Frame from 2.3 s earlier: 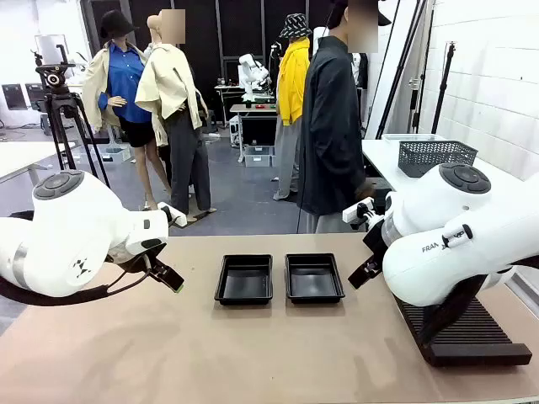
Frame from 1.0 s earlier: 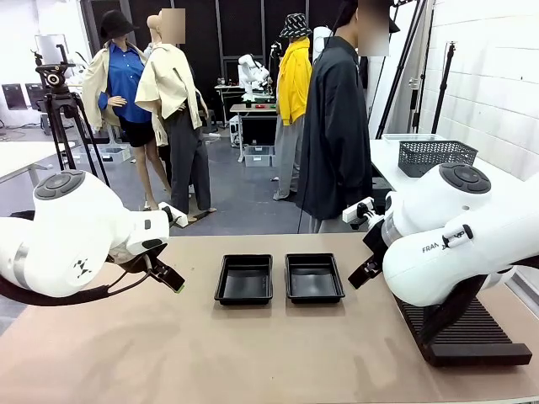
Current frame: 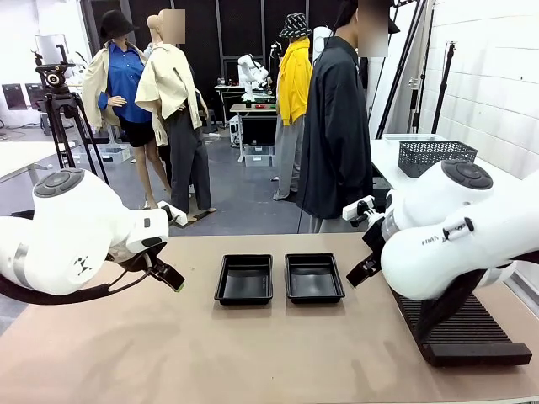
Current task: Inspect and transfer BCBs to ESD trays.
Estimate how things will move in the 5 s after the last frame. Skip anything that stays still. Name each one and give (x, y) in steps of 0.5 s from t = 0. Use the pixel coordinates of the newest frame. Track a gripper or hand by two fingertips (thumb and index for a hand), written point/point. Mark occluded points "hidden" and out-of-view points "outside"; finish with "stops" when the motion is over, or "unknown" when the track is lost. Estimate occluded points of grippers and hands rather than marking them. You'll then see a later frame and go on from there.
green circuit board: hidden hidden hidden hidden hidden (434, 127) (426, 120) (418, 109) (419, 109) (419, 105) (413, 106)
hand on the right: outside outside (426, 143)/(432, 145) (431, 148)/(437, 149) (437, 153)/(444, 155) (438, 137)/(442, 140) (425, 118)/(429, 121) (413, 109)/(418, 112) (414, 113)/(419, 118) (408, 117)/(413, 120) (406, 114)/(410, 117)
robot's left gripper: (181, 289)/(154, 273) (173, 276)/(149, 263) (142, 236)/(131, 241) (88, 220)/(81, 241) (39, 210)/(41, 238) stops
robot's right gripper: (379, 266)/(352, 283) (385, 249)/(359, 262) (405, 239)/(389, 242) (447, 228)/(453, 221) (477, 230)/(494, 216) stops

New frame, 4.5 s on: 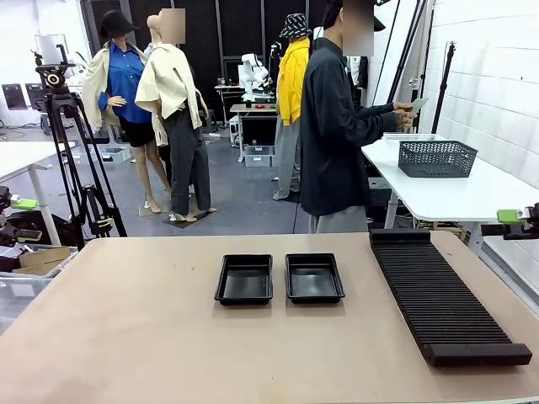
green circuit board: (419, 105) (413, 106) (407, 107) (401, 109) (407, 165) (413, 221) (422, 260) (433, 272) stops
hand on the right: (408, 117)/(413, 120) (406, 114)/(410, 117) (403, 111)/(408, 114) (400, 108)/(405, 110) (403, 162)/(409, 166) (406, 216)/(412, 221) (414, 254)/(421, 260) (428, 264)/(436, 270) (428, 246)/(442, 257) (385, 207)/(388, 214) (351, 204)/(347, 211)
hand on the left: (412, 105)/(416, 114) (406, 105)/(410, 113) (401, 106)/(405, 112) (395, 106)/(399, 110) outside outside outside outside outside outside outside

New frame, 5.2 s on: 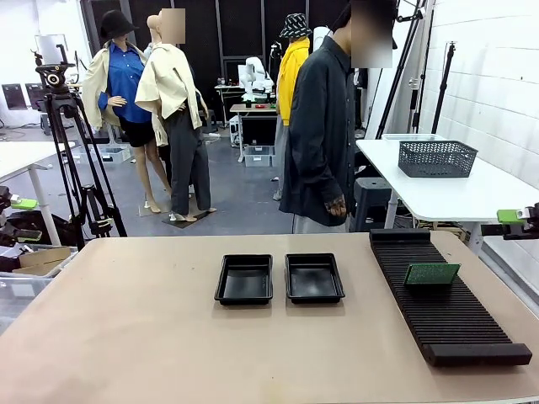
green circuit board: hidden hidden hidden hidden hidden hidden (443, 143) (441, 111) (439, 108) (435, 107) (435, 105)
hand on the right: (344, 209)/(341, 215) (362, 207)/(359, 214) (395, 184)/(393, 191) (430, 140)/(429, 146) (433, 154)/(439, 160) (435, 154)/(440, 159) (445, 139)/(446, 144) (441, 112)/(443, 116) stops
hand on the left: outside outside outside outside outside outside outside (418, 108)/(424, 112) outside (426, 105)/(431, 107) (429, 104)/(429, 102)
robot's right gripper: (481, 231)/(497, 217) (481, 231)/(497, 217) (481, 231)/(497, 217) (481, 231)/(497, 217) (467, 218)/(477, 207) (432, 208)/(429, 210) (438, 231)/(443, 248) (444, 240)/(454, 260) (443, 238)/(453, 257) (442, 244)/(452, 263) (435, 248)/(444, 267)

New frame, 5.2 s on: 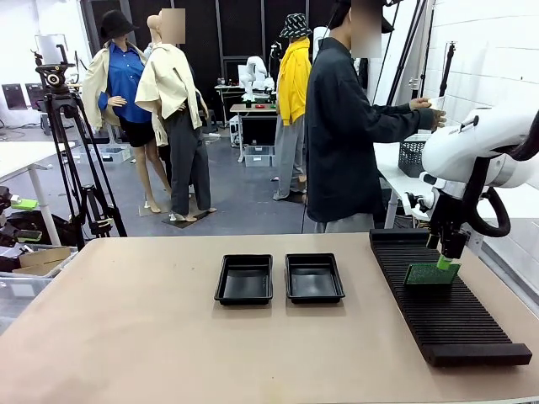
green circuit board: (435, 104) (434, 107) (422, 119) (418, 162) (417, 212) (416, 252) (418, 255) (419, 257) stops
hand on the right: (441, 112)/(446, 114) (439, 107)/(445, 110) (421, 118)/(426, 121) (415, 157)/(421, 162) (414, 204)/(421, 209) (413, 238)/(420, 244) (408, 224)/(416, 227) (403, 210)/(412, 210) (389, 201)/(397, 200) (335, 209)/(334, 214) (319, 212)/(313, 219)
hand on the left: (430, 104)/(428, 99) (418, 105)/(422, 107) outside outside outside (376, 169)/(376, 176) (375, 169)/(375, 175) (374, 169)/(374, 175) (373, 168)/(373, 174) outside outside
robot's right gripper: (432, 249)/(441, 268) (429, 251)/(438, 269) (429, 256)/(438, 273) (429, 257)/(438, 274) (423, 236)/(431, 252) (463, 189)/(469, 206) (469, 202)/(475, 219) (470, 197)/(476, 214) stops

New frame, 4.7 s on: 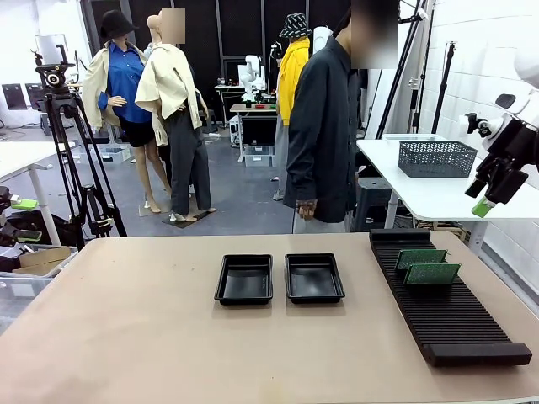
hand on the right: (314, 212)/(308, 220) (322, 212)/(316, 219) (342, 214)/(336, 220) (387, 179)/(385, 186) (429, 139)/(433, 145) outside outside outside outside outside (451, 111)/(455, 115)
robot's right gripper: (470, 197)/(476, 214) (470, 197)/(476, 214) (467, 196)/(473, 214) (444, 201)/(454, 220) (440, 218)/(451, 237) (432, 227)/(442, 247) (432, 239)/(442, 259) (433, 251)/(443, 271) (432, 253)/(443, 273) (430, 259)/(440, 280) (430, 259)/(439, 278)

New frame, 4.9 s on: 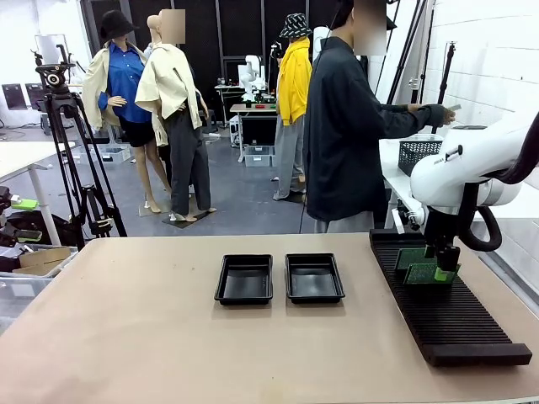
green circuit board: (432, 274) (432, 274) (431, 272) (430, 271) (430, 271) (430, 270) (434, 252) (433, 238) (424, 231) (400, 225) (365, 221)
hand on the left: (424, 105)/(431, 109) (435, 104)/(439, 107) (436, 103)/(440, 106) (437, 102)/(441, 105) (437, 102)/(442, 105) (437, 103)/(442, 105) (443, 103)/(448, 99) outside outside outside outside
robot's right gripper: (430, 259)/(439, 279) (433, 263)/(439, 276) (435, 269)/(437, 273) (436, 271)/(436, 272) (436, 271)/(436, 272) (436, 269)/(437, 270) (441, 252)/(441, 253) (439, 235)/(439, 236) (435, 231)/(435, 231) (401, 224)/(401, 225) (368, 221)/(367, 221)

